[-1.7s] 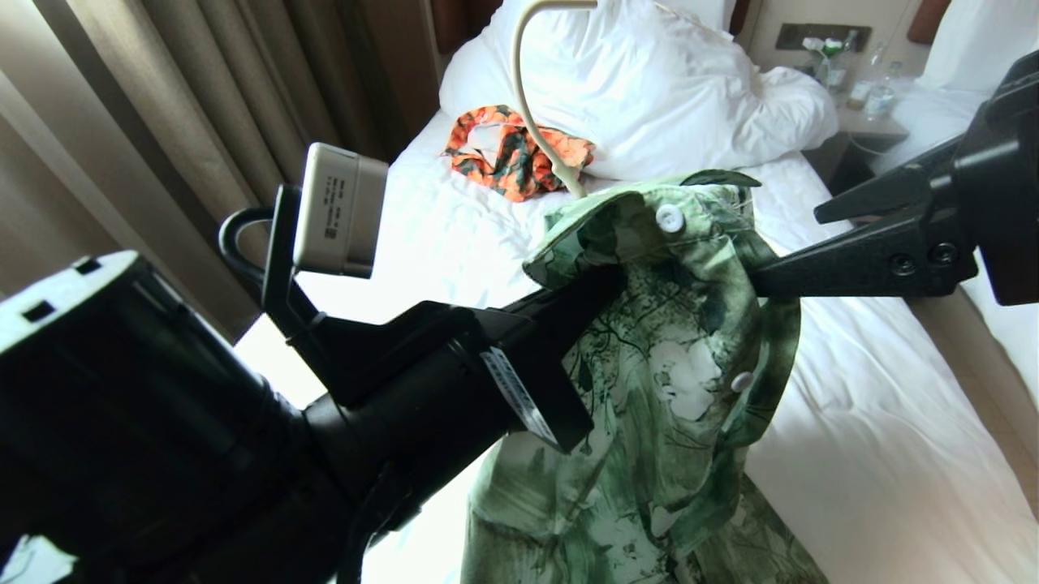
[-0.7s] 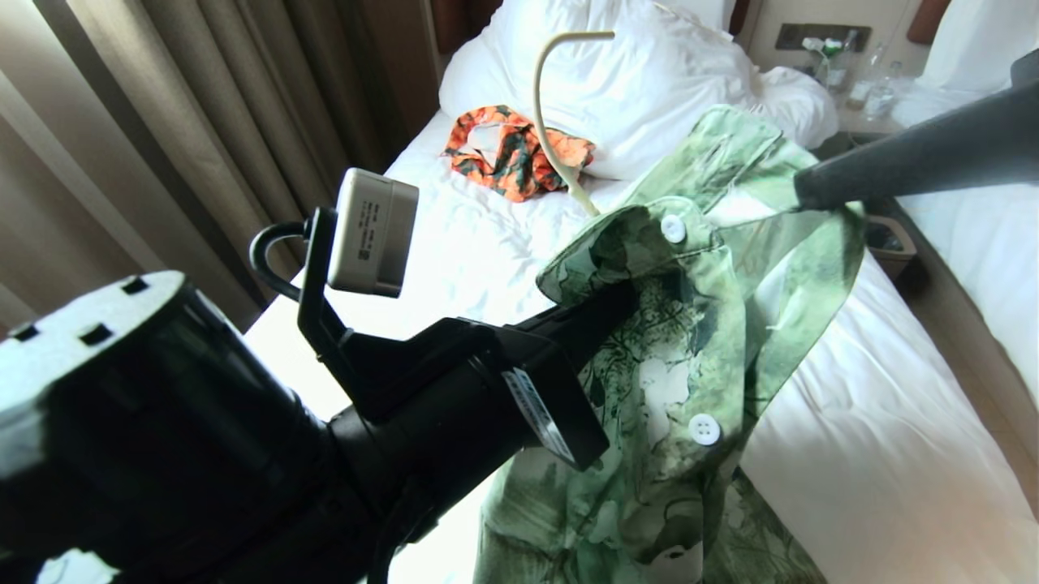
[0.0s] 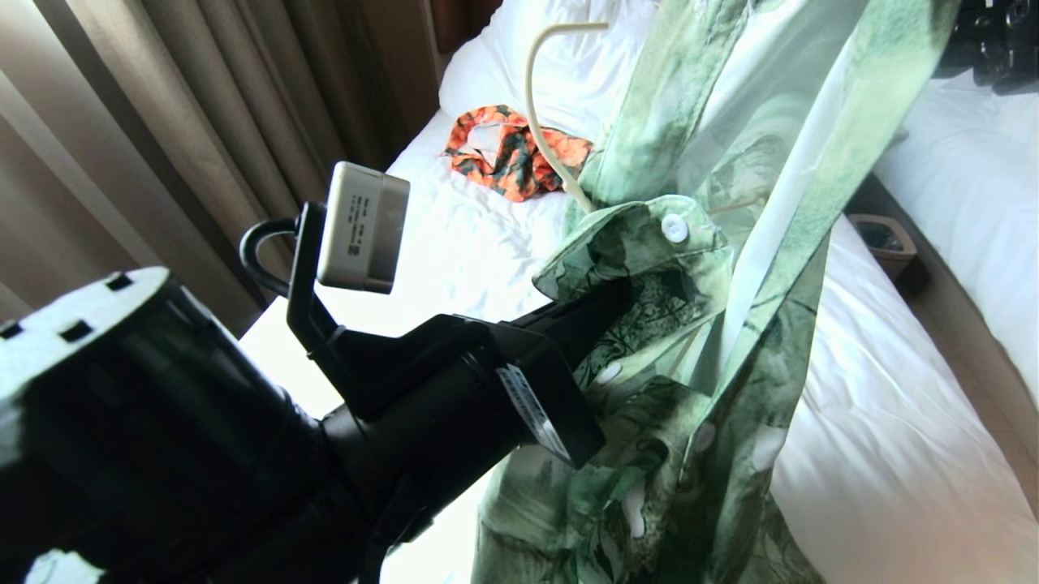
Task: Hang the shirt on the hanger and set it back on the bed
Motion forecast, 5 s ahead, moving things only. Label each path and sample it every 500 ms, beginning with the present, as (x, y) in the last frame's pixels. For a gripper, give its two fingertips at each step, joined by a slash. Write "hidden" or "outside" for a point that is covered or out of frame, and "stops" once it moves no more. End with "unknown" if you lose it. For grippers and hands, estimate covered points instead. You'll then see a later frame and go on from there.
green floral shirt: (701, 316) (695, 309) (665, 361) (639, 406) (636, 406) (638, 409) (634, 412) (668, 358) (708, 295) (722, 289) (702, 312)
robot's right gripper: outside/(761, 29) outside (782, 194)/(817, 155) (745, 254)/(794, 188) (733, 248)/(741, 238) (729, 252)/(740, 240) (691, 285)/(741, 235) (778, 87)/(748, 175) outside outside outside

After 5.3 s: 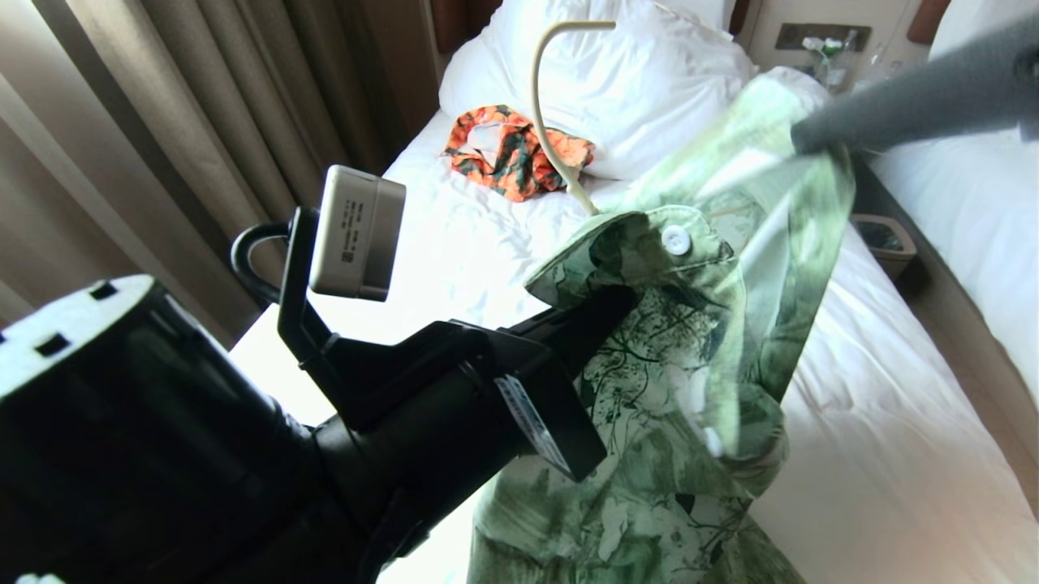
green floral shirt: (669, 360) (711, 403) (714, 403) (714, 396) (693, 390) (694, 404) (698, 422) (777, 447) (804, 454) (667, 393) (584, 382)
beige wire hanger: (619, 255) (626, 256) (629, 263) (630, 260) (623, 248) (638, 264) (657, 284) (716, 356) (708, 328) (591, 189) (543, 148)
robot's left gripper: (618, 291)/(624, 291) (613, 283)/(619, 283) (615, 285)/(621, 286) (613, 283)/(619, 284) (611, 280)/(616, 281) (613, 284)/(618, 284) (644, 311)/(650, 312) (701, 391)/(708, 393) (694, 352)/(701, 353) (578, 207)/(583, 206) (523, 161)/(527, 159)
robot's right gripper: (796, 104)/(834, 124) (1005, 470)/(1017, 331) outside outside (1025, 283)/outside (965, 69)/(962, 189) (840, 229)/(874, 197) (812, 233)/(822, 148) (964, 437)/(843, 224) outside/(914, 207) outside/(956, 210)

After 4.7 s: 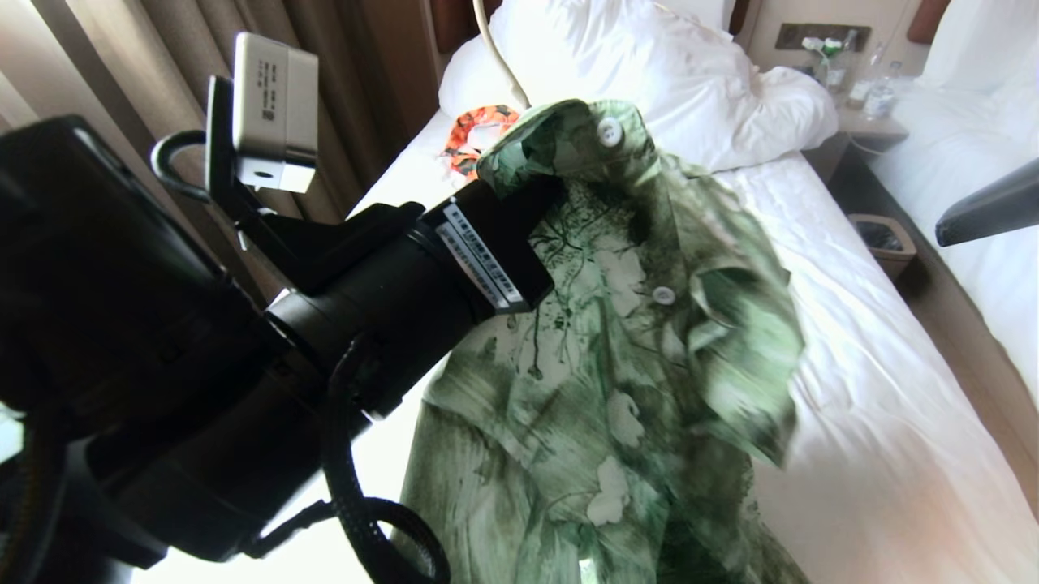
green floral shirt: (609, 373) (572, 387) (581, 401) (584, 415) (574, 423) (576, 429) (587, 437) (598, 448) (606, 454) (609, 452) (615, 436)
beige wire hanger: (552, 154) (538, 145) (565, 172) (580, 198) (573, 206) (579, 214) (595, 229) (614, 252) (628, 265) (639, 256) (659, 228)
robot's left gripper: (550, 184)/(554, 182) (525, 162)/(529, 160) (570, 194)/(575, 192) (579, 240)/(583, 240) (559, 237)/(563, 236) (580, 265)/(585, 265) (590, 278)/(595, 278) (593, 281)/(598, 281) (605, 299)/(607, 299) (585, 292)/(613, 293) (551, 310)/(653, 336)
robot's right gripper: outside/(941, 207) outside/(940, 148) (715, 10)/(758, 18) (729, 113)/(730, 112) (728, 129)/(750, 123) (623, 115)/(694, 107) (489, 155)/(610, 122) (503, 149)/(528, 142) (522, 155)/(531, 151) (548, 142)/(556, 139) (582, 85)/(590, 83)

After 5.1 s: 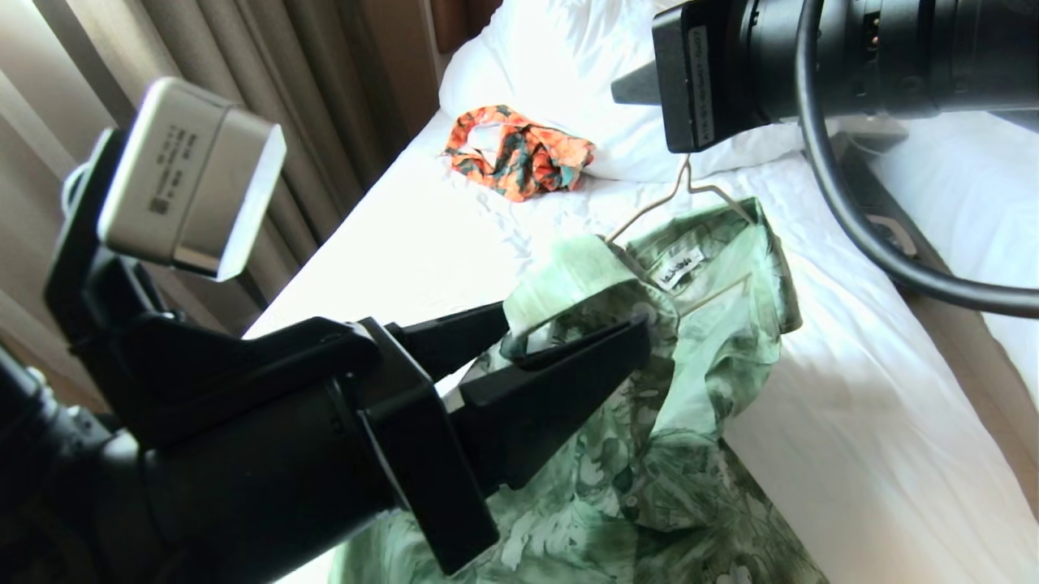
green floral shirt: (617, 430) (650, 358) (674, 333) (697, 322) (718, 284) (728, 258) (728, 241) (736, 223) (744, 225) (744, 228) (722, 230)
beige wire hanger: (666, 219) (711, 158) (747, 130) (756, 121) (772, 76) (771, 62) (772, 47) (782, 30) (787, 31) (781, 37) (757, 43)
robot's left gripper: (535, 304)/(643, 333) (480, 260)/(584, 271) (450, 206)/(496, 198) (413, 151)/(414, 151) (426, 163)/(427, 162) (437, 177)/(438, 176) (445, 186)/(446, 186) (449, 191)/(450, 191) (442, 194)/(444, 194) (437, 225)/(438, 225) (437, 225)/(439, 225)
robot's right gripper: (608, 68)/(616, 66) (687, 1)/outside outside outside outside outside outside outside outside outside outside

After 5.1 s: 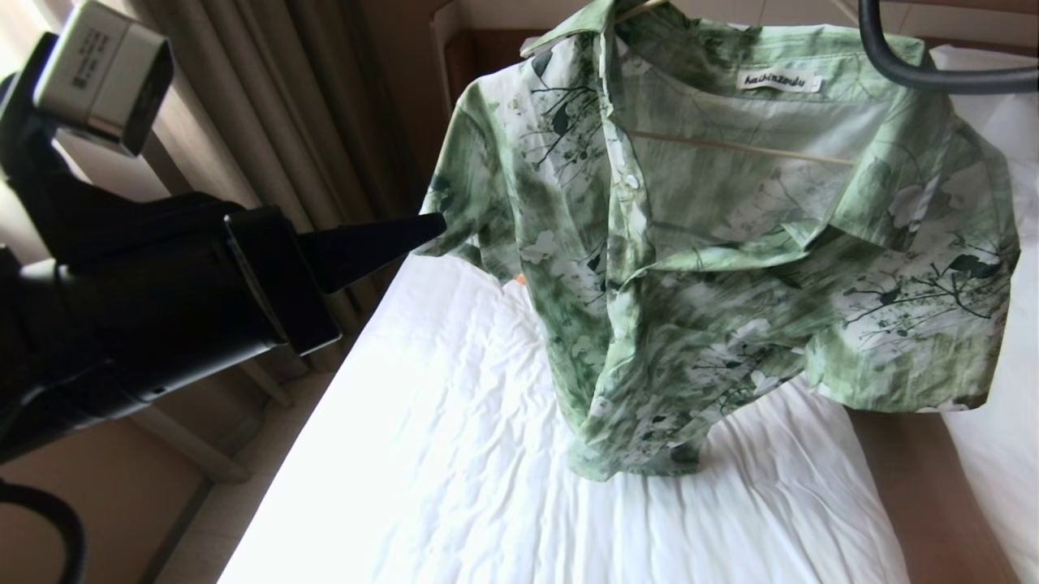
green floral shirt: (714, 230) (701, 246) (701, 245) (695, 270) (687, 300) (681, 326) (676, 350) (681, 363) (675, 358) (666, 322) (656, 322)
beige wire hanger: (750, 45) (743, 65) (740, 68) (714, 102) (682, 142) (659, 175) (641, 204) (645, 211) (660, 211) (682, 185) (677, 203)
robot's left gripper: (436, 225)/(438, 225) (434, 222)/(435, 222) (432, 220)/(434, 220) (445, 193)/(447, 192) (516, 254)/(535, 252) (511, 266)/(585, 258) (495, 269)/(582, 259) (497, 253)/(549, 246) (501, 234)/(503, 233) (432, 210)/(433, 210) (426, 220)/(427, 220)
robot's right gripper: outside outside outside outside outside (588, 27)/(594, 25) (568, 62)/(574, 60) (576, 63)/(582, 61) (592, 65)/(599, 63) (675, 49)/(680, 48) (657, 100)/(662, 99)

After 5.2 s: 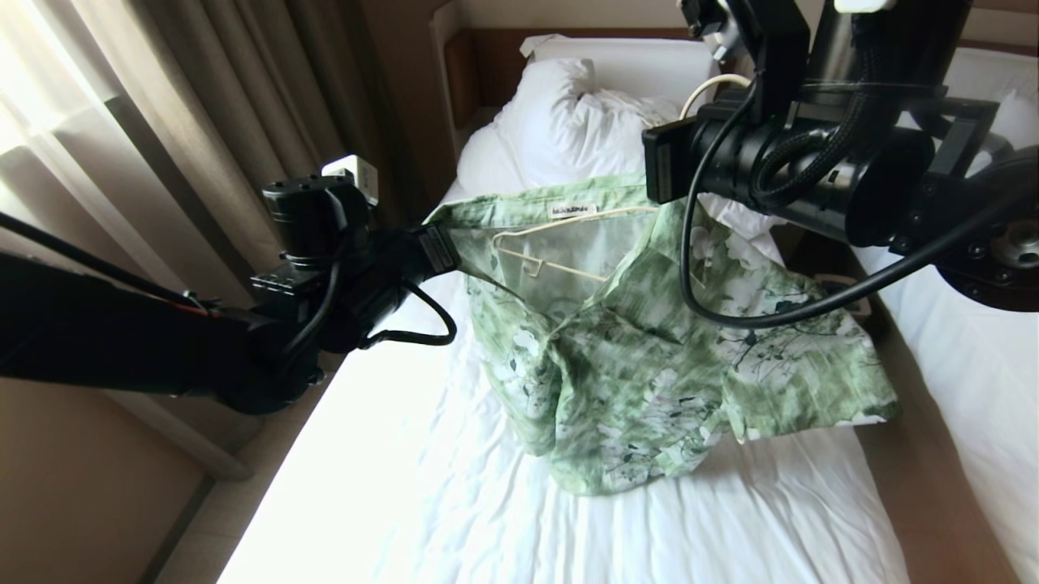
green floral shirt: (653, 331) (675, 386) (667, 437) (653, 479) stops
beige wire hanger: (669, 219) (639, 220) (611, 285) (628, 378) (657, 434) (674, 466) (692, 482) (686, 486) stops
robot's left gripper: (435, 233)/(436, 232) (409, 248)/(445, 239) (376, 215)/(377, 214) (344, 186)/(345, 185) (327, 167)/(329, 167) (337, 185)/(338, 185) (330, 227)/(332, 227) (307, 244)/(308, 244) (240, 247)/(241, 247) outside outside
robot's right gripper: (638, 122)/(643, 120) (598, 162)/(602, 161) (568, 188)/(572, 187) (576, 279)/(579, 279) (607, 360)/(616, 356) (623, 401)/(661, 379) (666, 456)/(722, 424) (662, 472)/(709, 452) (718, 431)/(719, 431) (921, 383)/(923, 383) outside

